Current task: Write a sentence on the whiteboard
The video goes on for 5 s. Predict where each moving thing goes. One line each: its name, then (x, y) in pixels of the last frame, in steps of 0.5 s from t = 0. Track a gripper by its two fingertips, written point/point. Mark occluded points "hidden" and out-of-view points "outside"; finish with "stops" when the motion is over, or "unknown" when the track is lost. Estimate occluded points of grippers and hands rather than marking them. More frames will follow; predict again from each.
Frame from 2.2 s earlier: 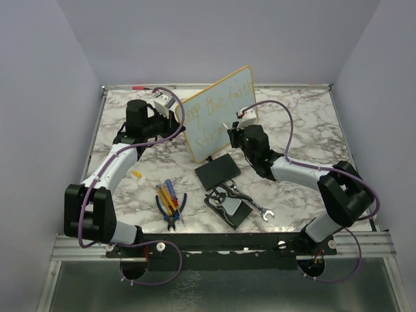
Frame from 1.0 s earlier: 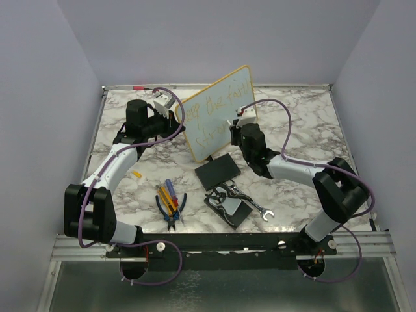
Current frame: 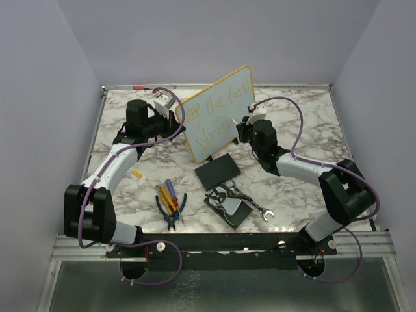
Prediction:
robot's right gripper: (239, 125)/(240, 125) (237, 124)/(238, 124) (236, 125)/(238, 125) (236, 129)/(237, 129) (238, 130)/(239, 130) (238, 127)/(239, 127) (237, 126)/(238, 126) (236, 123)/(237, 123) (237, 127)/(238, 127) (238, 132)/(239, 131) (237, 133)/(238, 133)

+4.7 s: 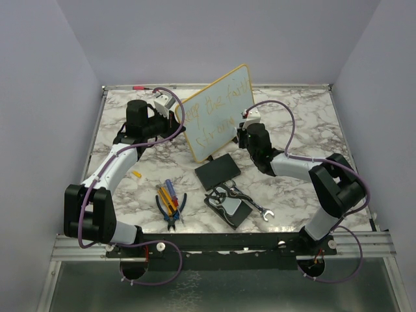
white marker pen: (243, 134) (240, 136) (245, 135) (252, 133) (251, 131) (249, 130) (253, 129) (260, 128) (268, 131) (277, 137) (283, 141)
robot's left gripper: (184, 127)/(185, 128) (184, 127)/(185, 128) (185, 128)/(185, 128) (185, 128)/(185, 128) (185, 128)/(185, 128) (185, 128)/(185, 128) (185, 128)/(185, 128) (185, 128)/(185, 128) (184, 134)/(188, 137) (175, 137)/(187, 143) (145, 148)/(163, 144)
robot's right gripper: (238, 133)/(239, 132) (235, 135)/(236, 135) (240, 133)/(242, 133) (250, 129)/(251, 128) (247, 129)/(248, 129) (246, 126)/(247, 126) (245, 126)/(246, 126) (249, 126)/(250, 126) (270, 129)/(271, 129) (277, 137)/(278, 137) (284, 138)/(286, 138)

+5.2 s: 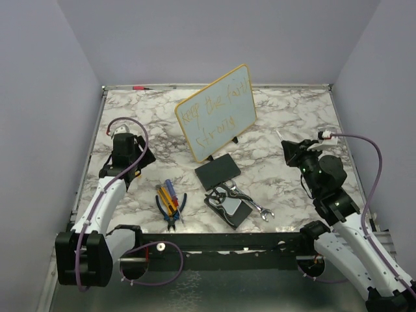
white marker pen: (285, 142) (289, 142) (289, 142) (283, 145) (276, 148) (258, 158) (244, 184) (241, 197) (239, 199) stops
yellow marker cap: (136, 174) hidden hidden hidden (160, 137) (200, 162) (220, 195) (224, 201) (224, 203) stops
robot's left gripper: (138, 162)/(152, 154) (133, 178)/(142, 173) (135, 175)/(139, 173) (139, 172)/(139, 172) (150, 145)/(151, 145) (199, 164)/(199, 164) (218, 198)/(218, 198) (221, 204)/(221, 204) (222, 206)/(222, 206) stops
robot's right gripper: (286, 140)/(287, 140) (290, 141)/(291, 141) (291, 142)/(292, 142) (290, 142)/(291, 143) (281, 145)/(282, 145) (259, 156)/(259, 156) (247, 182)/(247, 182) (248, 194)/(248, 193) stops

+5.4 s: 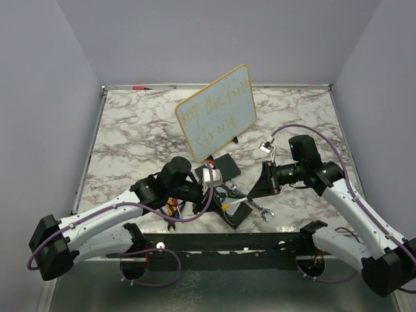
white marker pen: (240, 200) (240, 201) (239, 202) (239, 203) (237, 203) (234, 205) (229, 207) (224, 212) (222, 214) (223, 212) (239, 191)
yellow marker cap: (225, 207) (225, 207) (225, 208) (226, 208) (225, 209) (222, 210) (217, 213) (212, 217) (210, 220) (211, 217) (228, 190)
robot's left gripper: (223, 209)/(223, 209) (223, 210)/(223, 210) (223, 210)/(223, 210) (223, 210)/(223, 210) (223, 210)/(223, 210) (220, 212)/(220, 212) (214, 214)/(214, 214) (210, 218)/(210, 218) (208, 221)/(208, 221) (206, 222)/(206, 222) (207, 178)/(218, 195)
robot's right gripper: (248, 196)/(248, 196) (248, 196)/(248, 196) (248, 198)/(248, 198) (246, 197)/(246, 197) (242, 200)/(243, 199) (235, 204)/(235, 204) (229, 207)/(229, 207) (224, 211)/(224, 211) (220, 214)/(221, 213) (219, 214)/(219, 214) (234, 190)/(235, 190)

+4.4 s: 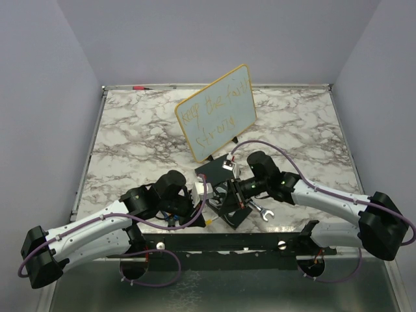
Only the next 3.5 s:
white marker pen: (220, 216) (236, 195) (254, 177) (262, 171) (259, 175) stops
yellow marker cap: (208, 222) (224, 195) (245, 171) (255, 163) stops
robot's left gripper: (206, 222)/(206, 222) (211, 185)/(219, 200) (168, 154)/(188, 160) (139, 146)/(161, 146) (139, 147)/(162, 146) (138, 147)/(161, 146) (128, 146)/(152, 142) (106, 133)/(133, 126)
robot's right gripper: (219, 215)/(219, 215) (226, 198)/(227, 197) (259, 169)/(260, 170) (259, 168)/(260, 168) (257, 170)/(263, 172) (251, 156)/(271, 160) (273, 138)/(296, 143) (292, 133)/(316, 137)

